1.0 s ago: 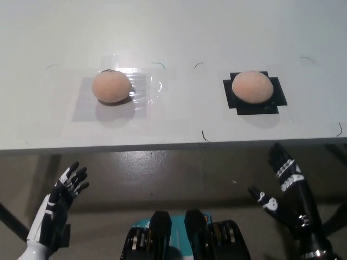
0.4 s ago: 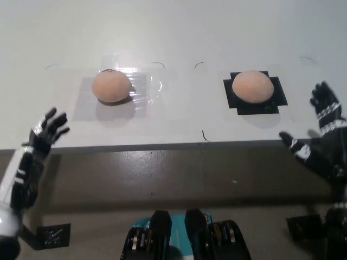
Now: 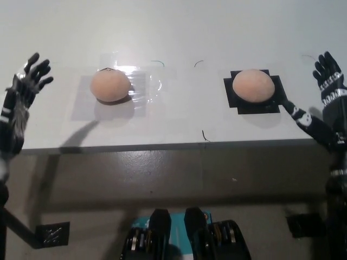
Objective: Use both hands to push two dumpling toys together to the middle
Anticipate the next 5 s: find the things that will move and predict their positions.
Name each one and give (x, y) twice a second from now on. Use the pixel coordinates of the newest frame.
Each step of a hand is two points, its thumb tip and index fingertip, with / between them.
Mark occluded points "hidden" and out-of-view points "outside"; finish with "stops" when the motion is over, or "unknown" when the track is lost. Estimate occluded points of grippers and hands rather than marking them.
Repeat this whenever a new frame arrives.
peach plush dumpling toy: (110, 84) (110, 84) (110, 84) (110, 84) (110, 84) (110, 84) (111, 84) (117, 87) (120, 88) (125, 90) (139, 95)
peach plush dumpling toy: (254, 85) (254, 85) (254, 85) (254, 85) (254, 85) (254, 85) (254, 85) (254, 85) (248, 84) (241, 86) (222, 90)
left robot hand: (15, 81)/(37, 55) (44, 56)/(64, 38) (72, 37)/(88, 24) (90, 16)/(97, 15) (84, 15)/(87, 18) (81, 34)/(81, 37) (93, 59)/(92, 63) (103, 67)/(102, 69) (106, 67)/(107, 66) (113, 68)/(115, 67) (126, 74)/(127, 73)
right robot hand: (280, 100)/(327, 54) (274, 68)/(312, 27) (274, 62)/(309, 29) (275, 65)/(307, 36) (275, 67)/(307, 38) (272, 71)/(304, 42) (266, 73)/(299, 44) (257, 76)/(289, 46) (241, 80)/(271, 51) (236, 89)/(265, 62) (221, 100)/(245, 75)

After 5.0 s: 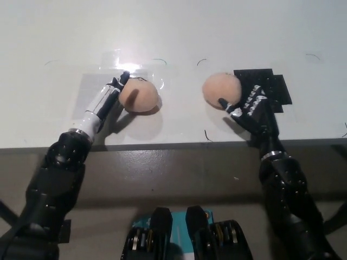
peach plush dumpling toy: (139, 95) (151, 99) (165, 105) (176, 112) (174, 112) stops
peach plush dumpling toy: (222, 90) (204, 93) (198, 95) (206, 100) (207, 99) stops
left robot hand: (126, 74)/(127, 73) (142, 75)/(143, 72) (164, 74)/(162, 71) (183, 80)/(179, 75) (179, 81)/(176, 75) (159, 76)/(158, 70) (139, 79)/(144, 59) (120, 136)/(136, 96) (81, 178)/(99, 145) (64, 202)/(80, 180) (62, 205)/(76, 190)
right robot hand: (221, 100)/(245, 75) (202, 104)/(228, 76) (192, 105)/(219, 76) (195, 105)/(222, 76) (199, 101)/(226, 73) (206, 98)/(233, 69) (227, 102)/(259, 60) (257, 155)/(290, 102) (259, 199)/(286, 155) (259, 216)/(289, 180) (267, 223)/(296, 196)

